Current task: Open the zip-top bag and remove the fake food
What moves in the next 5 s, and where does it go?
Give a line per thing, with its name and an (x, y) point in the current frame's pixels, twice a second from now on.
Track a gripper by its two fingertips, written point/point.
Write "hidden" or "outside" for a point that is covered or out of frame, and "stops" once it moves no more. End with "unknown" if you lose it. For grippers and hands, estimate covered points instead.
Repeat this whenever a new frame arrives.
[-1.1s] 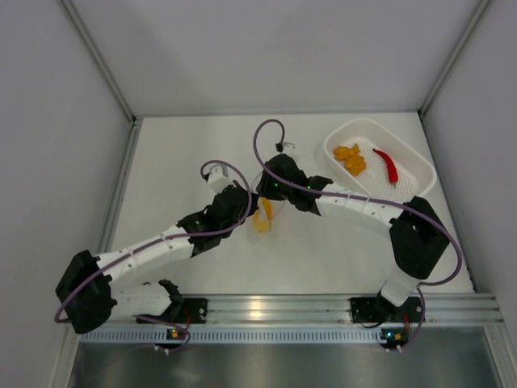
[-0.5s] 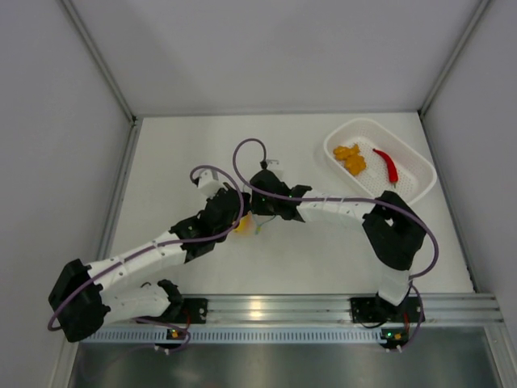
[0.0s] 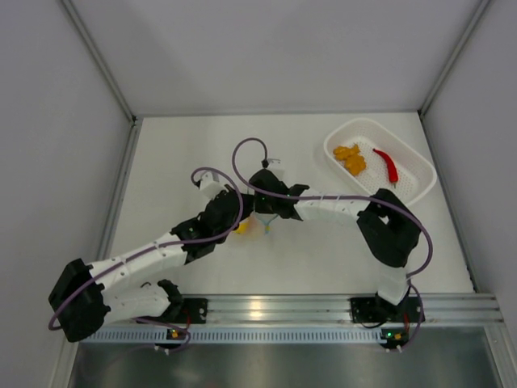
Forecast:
clear zip-top bag with blue seal: (255, 222) (279, 214) (284, 218) (286, 221) (288, 225) (289, 226) (289, 226) (292, 225) (295, 218) stops
yellow-orange fake mango: (243, 222) (279, 207) (290, 220) (291, 222) (292, 225) (293, 227) (293, 227) (292, 219) (296, 207) (290, 200) (282, 192)
robot's left gripper: (252, 197)/(252, 197) (259, 192)/(259, 192) (261, 200)/(261, 200) (260, 202)/(260, 202) (260, 203)/(260, 203) (261, 204)/(261, 204) (261, 203)/(261, 203) (272, 194)/(272, 194) stops
robot's right gripper: (255, 205)/(260, 205) (290, 190)/(295, 189) (291, 198)/(299, 196) (283, 205)/(294, 202) (282, 215)/(296, 211) (281, 221)/(295, 217) (281, 218)/(295, 215) (278, 207)/(292, 204) (282, 190)/(296, 187) (276, 187)/(290, 184) (271, 176)/(283, 173)

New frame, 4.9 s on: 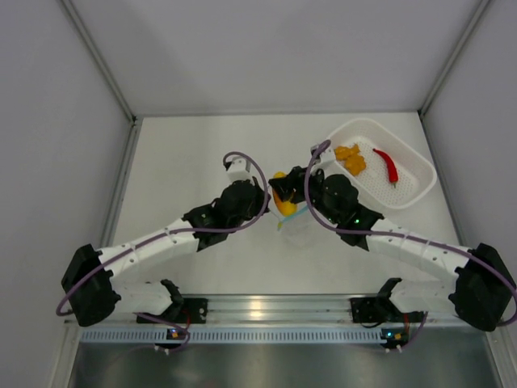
clear zip-top bag with blue seal: (292, 220) (280, 213) (256, 199) (244, 197) (229, 193) (215, 176) (215, 162) (219, 172) (226, 175) stops
yellow-orange fake mango: (284, 194) (272, 178) (309, 159) (366, 169) (376, 171) (372, 174) stops
robot's left gripper: (269, 196)/(269, 196) (266, 196)/(266, 196) (240, 190)/(240, 190) (227, 187)/(227, 187) (218, 187)/(218, 187) (196, 168)/(196, 168) (194, 151)/(194, 151) (215, 147)/(222, 146) (201, 149)/(229, 143) (169, 177)/(200, 171) (154, 200)/(185, 198)
robot's right gripper: (271, 179)/(283, 176) (264, 160)/(273, 157) (305, 140)/(317, 142) (367, 153)/(380, 159) (385, 148)/(399, 154) (378, 146)/(405, 156) (364, 155)/(389, 166) (354, 167)/(378, 174) (356, 173)/(385, 177) (358, 177)/(391, 177) (375, 181)/(411, 184)

